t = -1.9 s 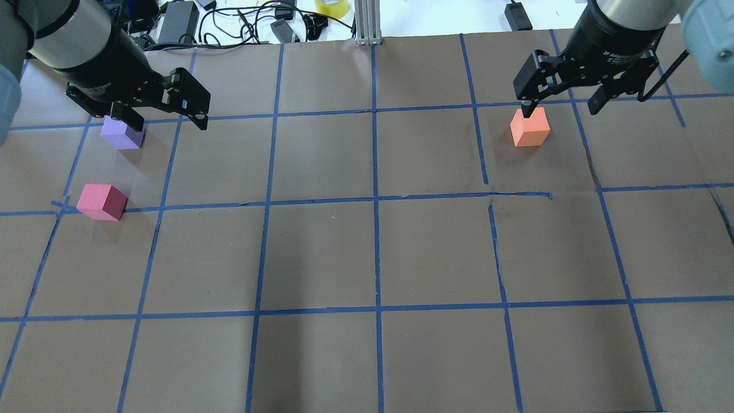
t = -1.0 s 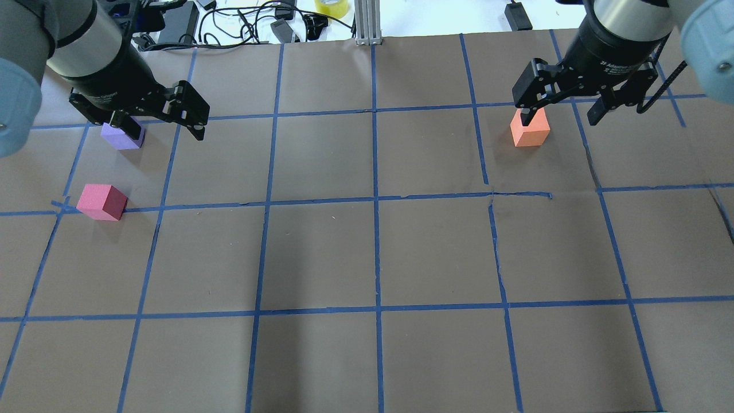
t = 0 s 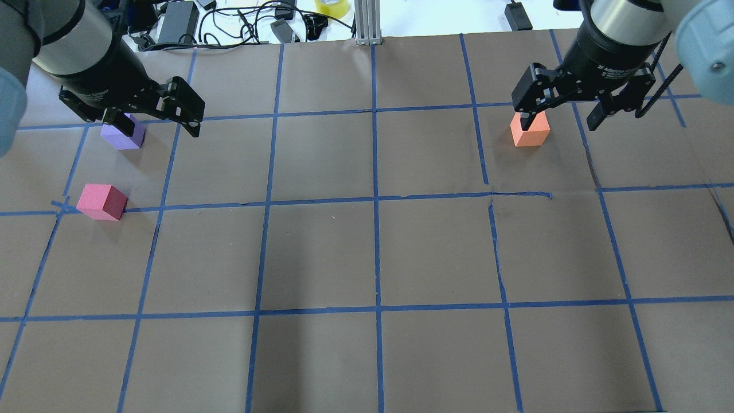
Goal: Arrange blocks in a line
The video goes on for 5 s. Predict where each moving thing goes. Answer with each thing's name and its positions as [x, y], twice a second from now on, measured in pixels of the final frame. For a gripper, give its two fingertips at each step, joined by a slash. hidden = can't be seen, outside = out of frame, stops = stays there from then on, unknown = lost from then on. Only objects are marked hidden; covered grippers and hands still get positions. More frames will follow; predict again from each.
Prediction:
orange block: [530, 127] [530, 127] [530, 127] [530, 127] [530, 127] [530, 127] [531, 124] [527, 118] [452, 106] [381, 120] [354, 136]
robot's left gripper: [136, 132]/[196, 131] [135, 135]/[195, 134] [135, 136]/[195, 136] [126, 133]/[188, 133] [123, 131]/[187, 130] [117, 131]/[182, 130] [117, 130]/[182, 129] [114, 128]/[180, 127] [109, 127]/[176, 127] stops
robot's right gripper: [527, 125]/[588, 126] [540, 131]/[602, 129] [527, 113]/[579, 106] [530, 111]/[574, 102] [520, 115]/[560, 108] [513, 122]/[549, 114] [514, 129]/[547, 121] [512, 117]/[535, 113] [437, 102]/[462, 102] [372, 113]/[397, 116] [341, 132]/[364, 135]

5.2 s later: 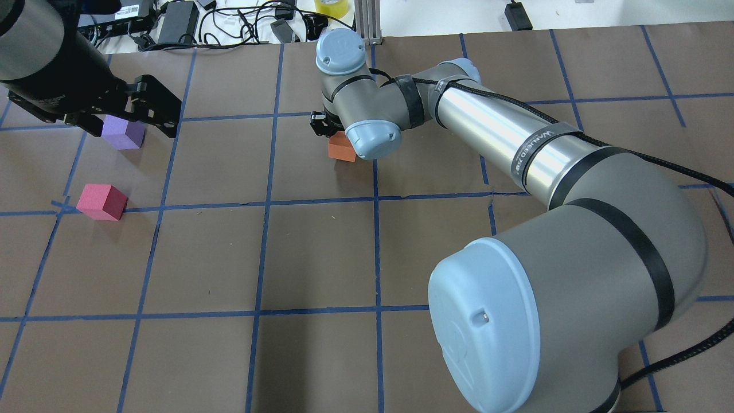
orange block: [343, 143] [342, 148] [342, 148] [342, 148] [342, 148] [342, 148] [342, 148] [339, 145] [307, 136] [220, 122] [123, 143]
robot's left gripper: [105, 131]/[172, 130] [114, 136]/[180, 136] [129, 144]/[191, 142] [160, 113]/[216, 110] [246, 100]/[293, 100] [294, 106]/[335, 106] [319, 130]/[357, 127] [326, 140]/[359, 137] [295, 119]/[317, 115] [209, 114]/[232, 109] [113, 134]/[135, 127]
robot's right gripper: [336, 139]/[358, 141] [327, 138]/[364, 141] [342, 113]/[382, 117] [425, 76]/[476, 72] [530, 95]/[590, 89] [545, 115]/[606, 109] [543, 106]/[606, 100] [541, 98]/[604, 91] [522, 102]/[585, 98] [511, 103]/[574, 100] [512, 103]/[575, 100]

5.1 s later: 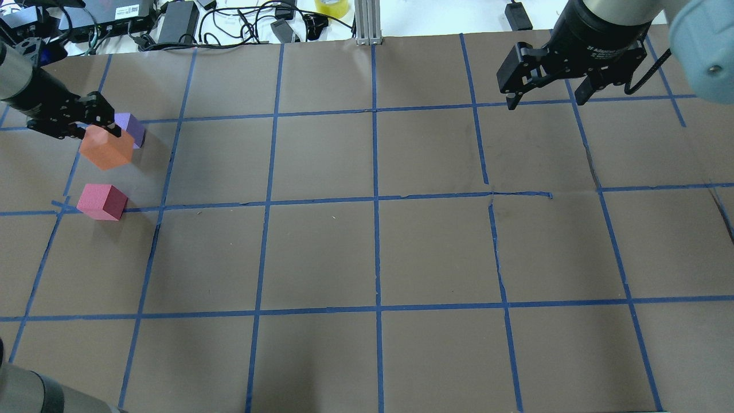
orange block: [107, 147] [89, 157] [91, 161] [97, 165] [106, 167] stops
robot's left gripper: [101, 140]/[122, 133] [79, 152]/[100, 147] [84, 154]/[104, 151] [94, 160]/[112, 157] [100, 161]/[118, 159] [105, 157]/[123, 155] [107, 155]/[126, 153] [104, 158]/[123, 157] [81, 157]/[118, 156] [86, 138]/[132, 134] [174, 130]/[229, 121]

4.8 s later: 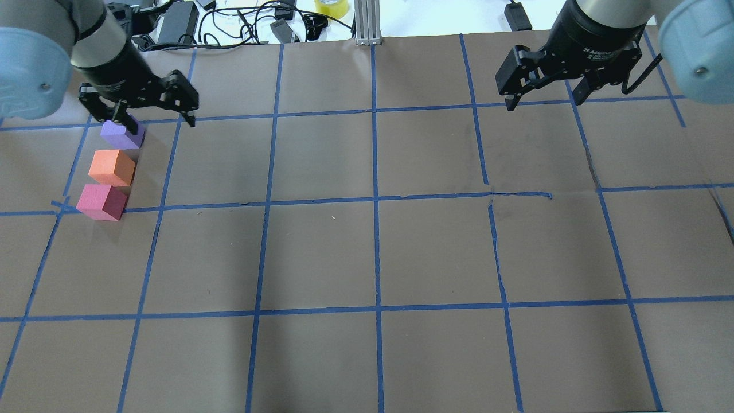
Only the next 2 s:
robot's left gripper: [136, 132]/[188, 124] [201, 130]/[259, 121] [182, 139]/[245, 130] [148, 147]/[211, 137] [141, 147]/[205, 135]

